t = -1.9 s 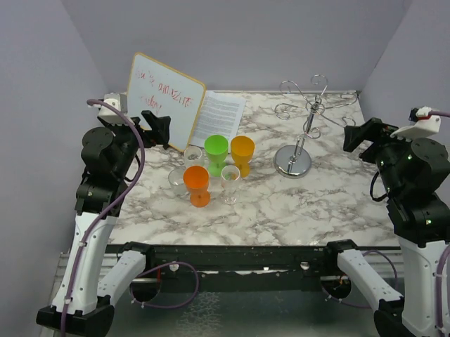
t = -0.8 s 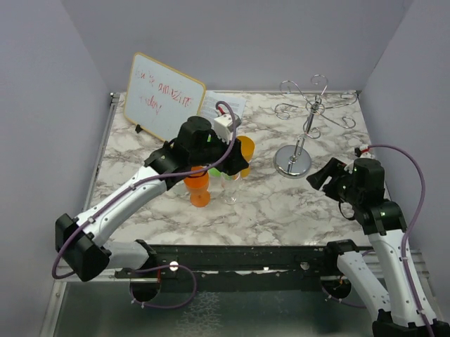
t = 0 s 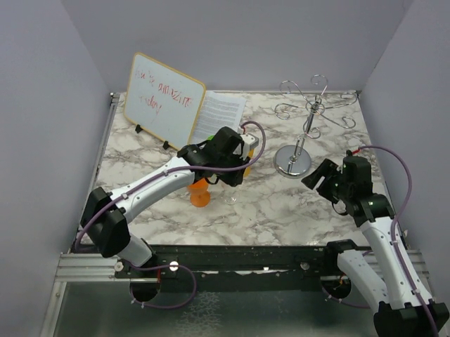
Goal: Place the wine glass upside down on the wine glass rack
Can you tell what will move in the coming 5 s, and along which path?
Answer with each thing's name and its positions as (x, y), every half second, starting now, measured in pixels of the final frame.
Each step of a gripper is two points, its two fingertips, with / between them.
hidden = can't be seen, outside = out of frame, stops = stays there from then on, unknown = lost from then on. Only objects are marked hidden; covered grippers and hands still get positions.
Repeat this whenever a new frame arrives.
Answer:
clear wine glass: (230, 183) (245, 181) (263, 182) (279, 181) (285, 180) (293, 178) (316, 167) (320, 159) (309, 151) (301, 147) (304, 147)
robot's left gripper: (238, 179)/(242, 182) (252, 187)/(253, 187) (279, 189)/(279, 189) (287, 186)/(287, 186) (288, 188)/(289, 188) (262, 177)/(282, 191) (244, 160)/(267, 170) (241, 163)/(262, 173) stops
robot's right gripper: (304, 180)/(318, 189) (294, 181)/(302, 195) (293, 179)/(293, 193) (289, 177)/(288, 186) (288, 178)/(288, 178) (300, 168)/(300, 168) (325, 154)/(326, 154) (325, 145)/(325, 145) (316, 137)/(317, 137) (304, 140)/(304, 140) (304, 141)/(305, 141)

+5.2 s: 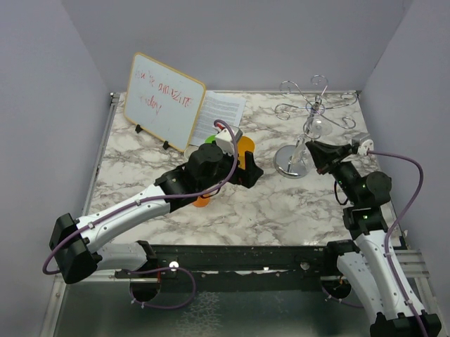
yellow wine glass: (242, 154) (242, 154) (242, 154) (242, 154) (248, 161) (259, 173) (269, 184) (281, 182) (284, 183) stops
robot's left gripper: (241, 162)/(263, 171) (241, 161)/(262, 170) (243, 154)/(264, 161) (249, 147)/(265, 151) (249, 156)/(253, 158) (259, 161)/(259, 161) (264, 182)/(264, 182) (284, 186)/(284, 186) (289, 189)/(289, 189) stops
robot's right gripper: (310, 141)/(310, 140) (305, 141)/(314, 139) (304, 154)/(321, 151) (316, 167)/(328, 169) (321, 170)/(325, 175) (315, 175)/(317, 181) (297, 186)/(297, 196) (293, 188)/(292, 197) (294, 188)/(293, 193) stops

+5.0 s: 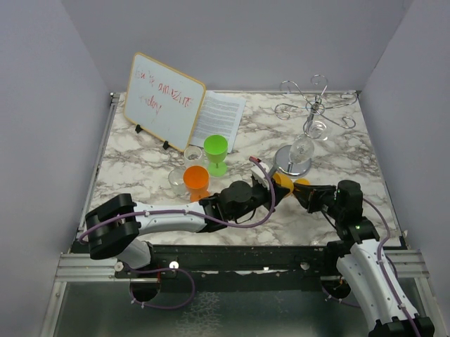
yellow wine glass: (286, 185) (293, 180) (314, 175) (319, 174) (309, 173) (295, 171) (289, 168) (288, 168) (287, 170) (285, 173) (285, 173)
robot's left gripper: (290, 189)/(290, 189) (282, 190)/(295, 200) (261, 171)/(278, 181) (263, 168)/(278, 177) (263, 166)/(278, 176) (261, 169)/(275, 177) (256, 169)/(267, 166) (262, 139)/(268, 134) (278, 150)/(280, 145) (279, 156)/(280, 152) (281, 158)/(281, 158)
robot's right gripper: (294, 185)/(292, 189) (303, 176)/(303, 176) (329, 164)/(330, 164) (335, 161)/(335, 161) (307, 166)/(307, 166) (297, 161)/(297, 160) (295, 153)/(295, 153) (291, 156)/(291, 156) (289, 159)/(290, 159) (286, 163)/(286, 163) (283, 168)/(284, 165)

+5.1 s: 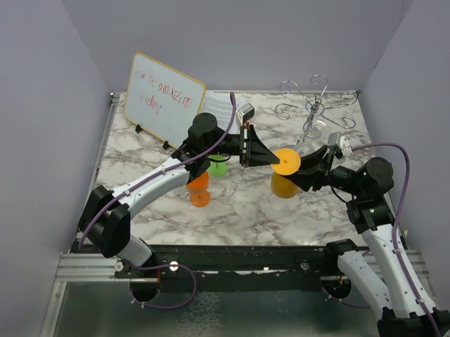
yellow wine glass: (285, 173) (261, 156) (259, 119) (272, 105) (287, 104) (292, 96) (286, 94) (283, 96) (283, 101) (282, 105) (281, 106)
robot's left gripper: (280, 159)/(280, 159) (254, 142)/(254, 142) (254, 98)/(254, 98) (267, 90)/(267, 90) (284, 91)/(284, 91) (285, 80)/(285, 80) (279, 76)/(279, 76) (273, 80)/(273, 80) (268, 86)/(269, 84) (245, 96)/(254, 90) (207, 146)/(224, 145)
robot's right gripper: (282, 173)/(285, 163) (294, 182)/(302, 164) (312, 161)/(323, 146) (315, 157)/(326, 142) (316, 154)/(328, 140) (315, 153)/(327, 140) (315, 152)/(328, 140) (315, 152)/(328, 140) (317, 151)/(330, 139) (315, 148)/(329, 139) (307, 156)/(321, 149)

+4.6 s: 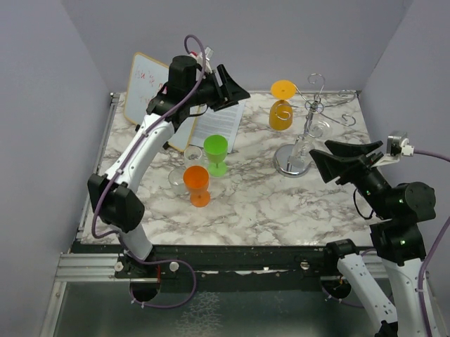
green wine glass: (217, 154) (217, 154) (217, 154) (221, 156) (234, 162) (253, 173) (271, 184) (281, 188) (285, 186) (286, 191) (292, 195)
robot's left gripper: (238, 100)/(249, 94) (207, 151)/(224, 151) (222, 143)/(231, 145) (228, 151)/(228, 151) (248, 160)/(248, 160) (258, 181)/(258, 181) (273, 186)/(273, 186) (283, 193)/(283, 193) (287, 194)/(287, 194) (279, 194)/(289, 203) (260, 181)/(281, 193)
robot's right gripper: (313, 148)/(327, 140) (306, 158)/(319, 152) (297, 178)/(307, 176) (296, 178)/(306, 178) (296, 179)/(302, 183) (296, 180)/(296, 188) (288, 188)/(288, 200) (289, 185)/(287, 195) (288, 186)/(288, 187) (292, 187)/(292, 188) (303, 193)/(303, 193)

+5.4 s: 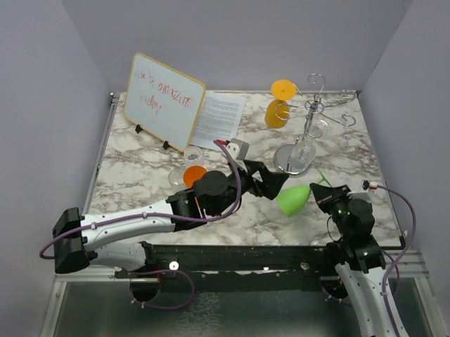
green wine glass: (300, 196) (303, 186) (300, 179) (295, 180) (292, 181) (290, 179) (282, 161) (280, 141) (285, 131) (287, 125) (280, 124)
robot's left gripper: (264, 164)/(287, 174) (259, 153)/(278, 155) (272, 162)/(287, 163) (284, 158)/(292, 152) (288, 160)/(292, 157) (289, 166)/(289, 166) (282, 148)/(282, 148) (279, 131)/(279, 131) (286, 116)/(286, 116) (291, 110)/(291, 110) (281, 104)/(281, 104)
robot's right gripper: (313, 185)/(314, 185) (318, 173)/(318, 173) (311, 169)/(311, 169) (297, 173)/(297, 173) (294, 174)/(294, 174) (292, 175)/(292, 174) (290, 183)/(300, 168) (304, 176)/(314, 162) (315, 171)/(326, 156) stops

